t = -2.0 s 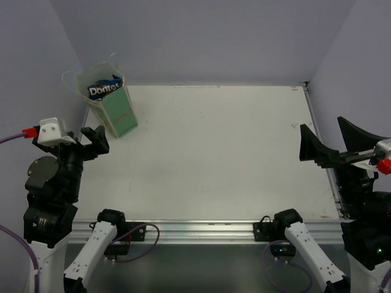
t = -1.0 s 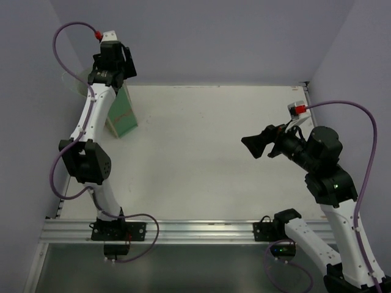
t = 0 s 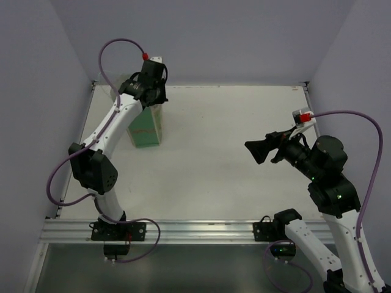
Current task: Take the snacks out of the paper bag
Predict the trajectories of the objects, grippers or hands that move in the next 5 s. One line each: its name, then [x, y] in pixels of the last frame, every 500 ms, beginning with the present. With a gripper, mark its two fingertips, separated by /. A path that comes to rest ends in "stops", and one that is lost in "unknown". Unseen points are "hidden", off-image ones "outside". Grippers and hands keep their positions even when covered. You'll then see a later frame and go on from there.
green paper bag: [140, 111] [170, 127] [170, 127] [170, 127] [170, 127] [165, 127] [156, 127] [164, 134] [167, 137] stops
blue Doritos bag: hidden [170, 121] [170, 121] [170, 121] [170, 121] [168, 122] [165, 126] [173, 131] [177, 135] [177, 136] [175, 125]
blue Kettle chips bag: hidden [168, 131] [168, 131] [168, 131] [168, 131] [163, 130] [156, 130] [164, 136] [166, 140] stops
navy snack bag with green label: hidden hidden hidden hidden hidden hidden [148, 132] [154, 140] [156, 146] stops
robot's left gripper: [162, 99]/[162, 99] [173, 110]/[193, 110] [145, 100]/[166, 97] [131, 123]/[147, 119] [140, 118]/[148, 116] [143, 112]/[143, 112] [145, 98]/[145, 98] [153, 111]/[153, 111] [158, 114]/[158, 114] [157, 117]/[157, 117] [153, 115]/[153, 115]
robot's right gripper: [246, 142]/[265, 134] [248, 143]/[267, 136] [249, 145]/[268, 137] [248, 145]/[268, 137] [248, 145]/[268, 137] [244, 146]/[262, 136] [207, 140]/[223, 125] [168, 133]/[182, 123] [169, 137]/[184, 129] [179, 132]/[180, 132] [170, 117]/[170, 117]

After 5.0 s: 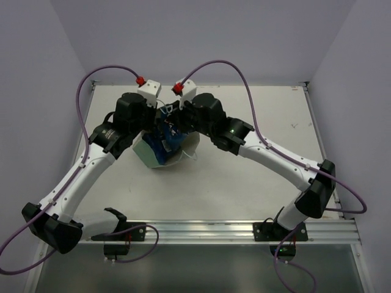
blue Doritos bag: [175, 125] [222, 89] [243, 108] [236, 126] stops
blue Kettle chips bag: [164, 141] [166, 136] [166, 136] [167, 136] [167, 138] [168, 139] [169, 138] [170, 135] [194, 106] [268, 82] [272, 119]
navy snack bag with red label: [159, 144] [158, 141] [158, 141] [159, 141] [159, 142] [160, 142] [160, 142] [161, 141] [159, 138] stops
robot's left gripper: [153, 115]/[153, 115] [149, 111]/[149, 111] [149, 111]/[149, 111] [150, 111]/[150, 111] [151, 112]/[151, 112] [152, 113]/[152, 113] [153, 114]/[153, 114] [150, 113]/[150, 113] [146, 111]/[146, 111] stops
robot's right gripper: [170, 117]/[170, 117] [229, 87]/[229, 86] [229, 104]/[229, 104] [232, 104]/[248, 105] [167, 122]/[181, 115] [157, 132]/[170, 128] [158, 129]/[169, 127] [164, 125]/[164, 125] [197, 94]/[197, 94] [271, 66]/[271, 66] [275, 108]/[287, 119]

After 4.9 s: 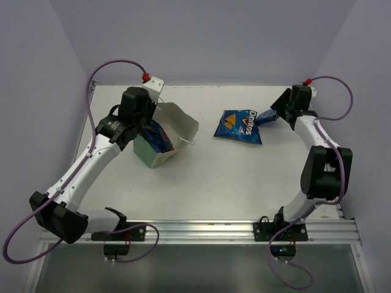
green paper bag: [164, 134] [166, 136] [167, 137] [160, 136] [164, 138] [163, 138] [163, 139] [160, 137] [157, 123] [157, 118] [158, 126]
blue Kettle chips bag: [272, 118] [276, 125] [280, 133] stops
navy snack bag with red label: [159, 137] [161, 139] [164, 140] [159, 138] [161, 140] [162, 139] [165, 136] [204, 93] [197, 130] [191, 167] [199, 172]
navy snack bag with green label: [153, 140] [155, 143] [157, 145] [153, 141] [155, 144] [155, 146] [153, 149] [150, 147] [145, 133] [150, 125] [167, 131]
robot's left gripper: [146, 110]/[146, 110] [148, 110]/[148, 110] [150, 111]/[150, 111] [144, 113]/[144, 113] [144, 114]/[144, 114] [146, 117]/[146, 117] [145, 118]/[145, 118] [138, 114]/[138, 114] [133, 100]/[133, 100] [141, 106]/[141, 106] [152, 114]/[152, 114]
robot's right gripper: [273, 105]/[282, 113] [258, 96]/[279, 102] [155, 131]/[172, 122] [147, 139]/[162, 131] [161, 147]/[176, 140] [151, 135]/[165, 126] [160, 134]/[160, 134] [199, 81]/[199, 81] [205, 123]/[205, 123] [192, 160]/[200, 158] [200, 125]/[216, 118]

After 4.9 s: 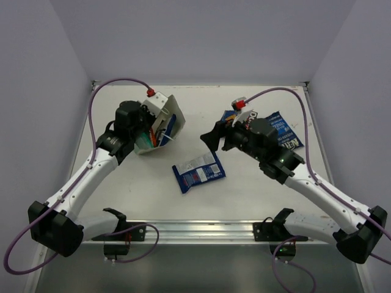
green paper bag: [158, 125] [158, 128] [161, 132] [161, 133] [161, 133] [162, 133] [161, 134] [160, 134] [160, 131] [152, 125] [150, 126]
navy snack bag with green label: [166, 131] [170, 133] [172, 136] [173, 138] [175, 137] [177, 136] [176, 136] [175, 136] [175, 133] [166, 124] [163, 124]
teal snack packet: [144, 136] [148, 137] [153, 138] [154, 139] [160, 138] [162, 137] [162, 136] [159, 136] [163, 128] [205, 113] [240, 139]
orange snack packet: [152, 134] [159, 135] [165, 138] [167, 138] [170, 138] [172, 136] [171, 136] [169, 136] [163, 136] [156, 127] [154, 127]
robot's left gripper: [150, 114]/[150, 114] [153, 113]/[153, 113] [153, 112]/[153, 112] [155, 112]/[155, 112] [154, 112]/[154, 112] [155, 113]/[155, 113] [156, 114]/[156, 114] [154, 114]/[154, 114] [150, 115]/[150, 115] [145, 112]/[145, 112] [141, 109]/[141, 109]
robot's right gripper: [201, 137]/[217, 130] [164, 120]/[178, 116] [159, 133]/[173, 131] [154, 133]/[167, 129] [155, 131]/[168, 126] [156, 132]/[170, 128] [158, 133]/[167, 130] [159, 131]/[159, 131] [163, 120]/[163, 120] [199, 100]/[199, 100] [232, 149]/[234, 149]

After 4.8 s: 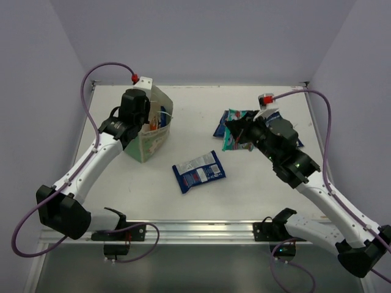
green paper bag: [149, 125] [153, 130] [156, 133] [157, 134] [157, 134] [157, 132] [151, 129] [146, 129] [142, 131] [143, 130] [145, 132]
navy snack bag with green label: [162, 120] [165, 132] [169, 140] [172, 140] [173, 139] [170, 139] [164, 127] [155, 128] [147, 134] [147, 135] [147, 139]
teal snack packet: [238, 130] [244, 158] [247, 173] stops
orange snack packet: [153, 124] [155, 135] [157, 141] [160, 141] [162, 138] [166, 121] [202, 89] [198, 110] [178, 146] stops
robot's left gripper: [141, 111]/[141, 111] [141, 103]/[141, 103] [143, 106]/[143, 106] [145, 108]/[145, 108] [146, 110]/[146, 110] [143, 111]/[143, 111] [133, 112]/[133, 112] [122, 107]/[122, 107] [126, 115]/[126, 115] [132, 116]/[132, 116] [137, 117]/[137, 117]
robot's right gripper: [227, 122]/[227, 122] [233, 141]/[251, 143] [163, 115]/[180, 110] [154, 134]/[169, 130] [158, 138]/[169, 136] [163, 127]/[163, 127] [197, 79]/[197, 79] [187, 99]/[187, 99] [188, 123]/[205, 123] [156, 102]/[174, 100] [153, 134]/[166, 133]

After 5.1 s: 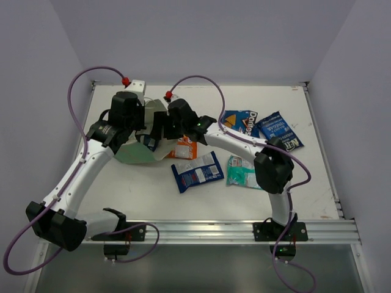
green paper bag: [145, 133] [147, 135] [147, 131] [141, 129] [140, 128] [141, 124] [142, 124] [141, 119] [128, 102] [123, 96] [122, 96]
navy snack bag with green label: [148, 140] [154, 137] [160, 117] [205, 64] [198, 93] [194, 116] stops
robot's left gripper: [140, 117]/[140, 117] [147, 119]/[147, 119] [143, 118]/[143, 118] [134, 119]/[134, 119] [126, 120]/[126, 120] [124, 114]/[124, 114] [129, 110]/[129, 110] [125, 112]/[125, 112] [108, 91]/[108, 91] [107, 84]/[107, 84] [93, 93]/[108, 85]
robot's right gripper: [151, 136]/[166, 134] [153, 138]/[166, 138] [163, 127]/[163, 127] [216, 69]/[216, 69] [195, 95]/[195, 95] [212, 116]/[230, 119] [255, 131]/[277, 129] [252, 137]/[273, 132] [248, 141]/[268, 136] stops

